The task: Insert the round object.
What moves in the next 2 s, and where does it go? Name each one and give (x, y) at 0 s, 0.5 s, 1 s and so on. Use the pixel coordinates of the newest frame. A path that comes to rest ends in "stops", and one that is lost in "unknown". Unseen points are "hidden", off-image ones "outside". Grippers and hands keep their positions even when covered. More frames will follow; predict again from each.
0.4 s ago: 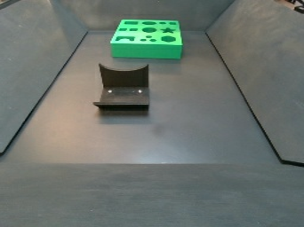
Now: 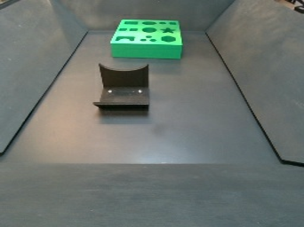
purple cylinder: hidden (160, 0) (156, 7) (152, 14) (149, 20)

